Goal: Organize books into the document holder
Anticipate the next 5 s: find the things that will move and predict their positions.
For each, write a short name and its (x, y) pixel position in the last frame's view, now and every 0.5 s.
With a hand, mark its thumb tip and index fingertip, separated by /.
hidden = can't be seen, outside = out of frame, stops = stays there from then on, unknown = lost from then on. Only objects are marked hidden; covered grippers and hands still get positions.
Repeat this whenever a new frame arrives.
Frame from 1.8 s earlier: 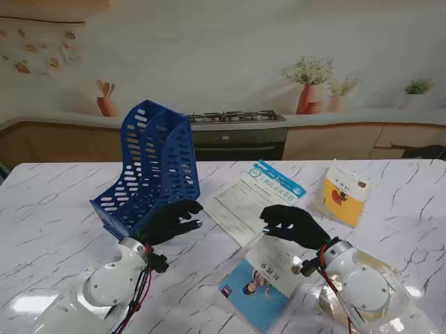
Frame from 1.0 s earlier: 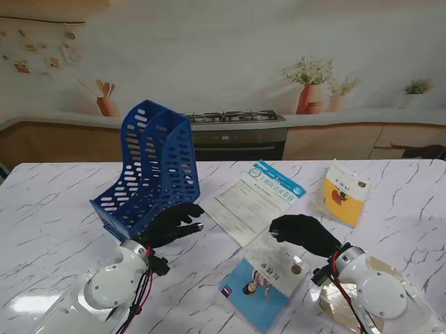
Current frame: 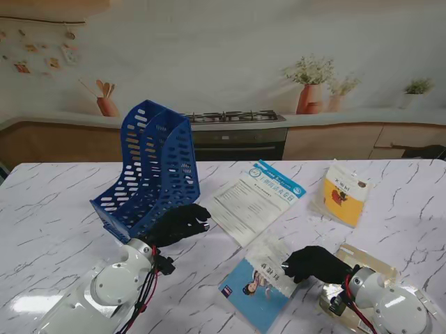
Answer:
left hand: (208, 226)/(210, 216) (214, 229)/(217, 221) (219, 237)/(219, 231) (225, 250)/(223, 248) (231, 264)/(228, 265) (233, 271)/(229, 271) (227, 261)/(226, 256) (225, 250)/(223, 246) (229, 251)/(224, 253) (233, 252)/(227, 254) (234, 252)/(227, 247)
right hand: (284, 265)/(286, 272) (284, 267)/(287, 273) (281, 261)/(284, 265) (278, 256)/(281, 259) (274, 254)/(276, 258) (270, 253)/(271, 257) (272, 249)/(275, 251) (276, 252)/(284, 252) (272, 254)/(284, 256) (268, 254)/(281, 257) (267, 252)/(280, 256)

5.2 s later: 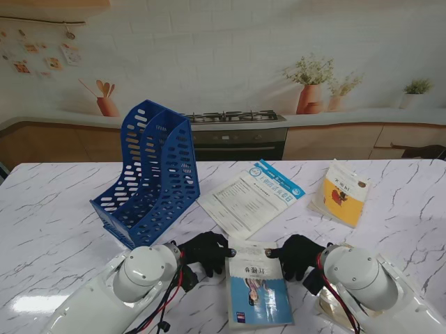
blue and white book: (258, 282) (255, 280) (241, 273) (239, 273) (240, 277) (241, 282) (247, 281) (254, 270) (251, 258) (248, 251) (245, 246)
left hand: (234, 253)/(226, 244) (233, 252)/(226, 243) (233, 250)/(224, 238) (231, 253)/(222, 234) (228, 256)/(219, 234) (228, 256)/(223, 238) (227, 241)/(226, 226) (226, 230)/(228, 212) (235, 224)/(239, 202) (235, 227)/(235, 206) (235, 225)/(232, 203)
right hand: (267, 252)/(280, 255) (266, 250)/(278, 253) (259, 251)/(267, 257) (259, 248)/(264, 256) (261, 248)/(265, 252) (257, 252)/(263, 245) (254, 250)/(257, 235) (253, 240)/(251, 223) (247, 229)/(244, 211) (243, 224)/(239, 205) (241, 219)/(237, 202)

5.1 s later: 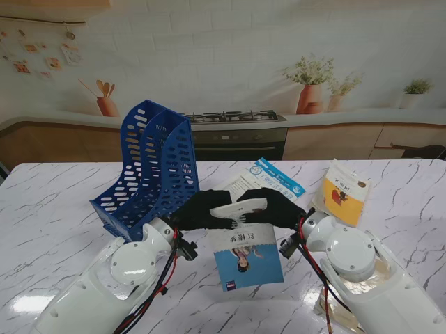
blue and white book: (244, 245) (239, 239) (226, 231) (192, 207) (161, 197) (128, 188) (116, 176) (116, 169) (128, 163) (138, 162) (142, 174)
left hand: (236, 224)/(232, 202) (233, 223)/(229, 201) (221, 212)/(215, 192) (188, 187)/(178, 167) (158, 175)/(145, 154) (124, 163)/(111, 145) (112, 150)/(99, 134) (112, 143)/(99, 128) (124, 138)/(112, 125) (135, 138)/(124, 125) (140, 152)/(130, 138)
right hand: (240, 219)/(237, 201) (247, 205)/(242, 195) (265, 193)/(263, 182) (268, 194)/(267, 184) (270, 197)/(269, 188) (272, 199)/(271, 189) (272, 199)/(271, 189) (271, 199)/(270, 190) (272, 199)/(271, 191) stops

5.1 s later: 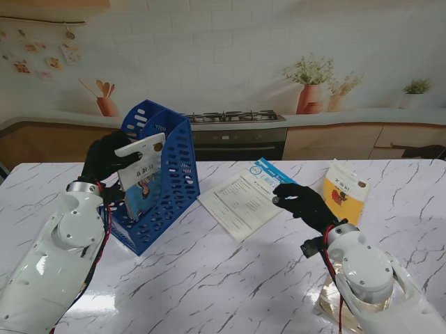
blue and white book: (143, 177) (145, 185) (145, 189) (144, 189) (141, 190) (139, 192) stops
left hand: (141, 155)/(131, 141) (144, 167)/(135, 154) (146, 172)/(137, 158) (145, 174)/(137, 159) (144, 173)/(137, 159) (143, 170)/(137, 155) (146, 167)/(139, 147) (179, 166)/(174, 141) (207, 176)/(205, 150) (228, 196)/(230, 173) (228, 217)/(232, 198)
right hand: (274, 200)/(274, 192) (274, 200)/(273, 193) (273, 201)/(273, 193) (273, 201)/(273, 194) (274, 202)/(273, 194) (274, 202)/(274, 194) (275, 203)/(274, 194) (277, 203)/(276, 195) (280, 205)/(280, 196) (286, 207)/(286, 198) (296, 215)/(295, 206)

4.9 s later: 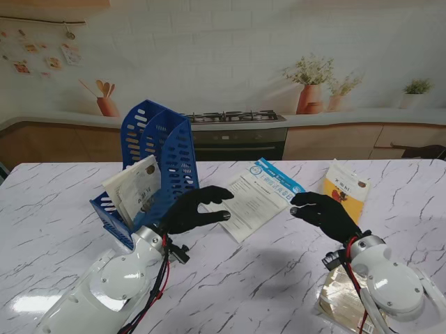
tan book with barcode: (359, 290) (359, 290) (359, 290) (345, 279) (330, 271) (303, 275) (277, 280) (263, 283) (262, 284) (258, 290) (257, 292)
left hand: (229, 215)/(233, 196) (224, 225)/(228, 209) (220, 221)/(224, 206) (218, 219)/(223, 205) (216, 218)/(222, 205) (215, 220)/(220, 208) (213, 221)/(218, 210) (214, 223)/(218, 213) (215, 224)/(219, 215) (216, 228)/(220, 221) (217, 231)/(220, 224)
right hand: (292, 211)/(291, 202) (311, 236)/(312, 227) (325, 270)/(332, 266) (318, 270)/(322, 270) (309, 269)/(312, 272) (297, 266)/(299, 266) (285, 263)/(286, 259) (279, 256)/(279, 252) (272, 250)/(272, 247) (259, 251)/(258, 247) (261, 248)/(263, 246)

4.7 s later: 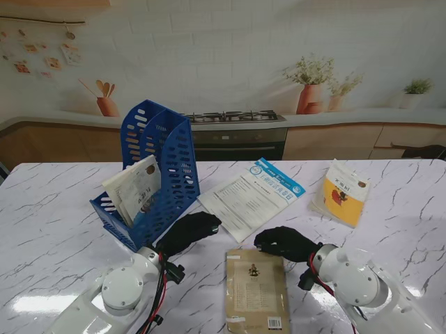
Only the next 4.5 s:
tan book with barcode: (257, 292) (257, 292) (257, 292) (257, 292) (256, 292) (252, 292) (249, 293) (248, 294) (243, 301) (242, 303)
left hand: (217, 229)/(221, 222) (217, 232)/(219, 225) (218, 235)/(216, 228) (222, 238)/(217, 232) (223, 242)/(216, 234) (225, 243)/(219, 236) (225, 247)/(222, 237) (225, 253)/(229, 243) (224, 263)/(229, 253) (225, 264)/(229, 255)
right hand: (257, 246)/(255, 243) (265, 249)/(270, 249) (272, 251)/(284, 255) (269, 252)/(282, 259) (269, 256)/(282, 262) (264, 254)/(277, 261) (260, 252)/(272, 259) (259, 250)/(271, 258) (254, 249)/(266, 263) (256, 250)/(266, 263)

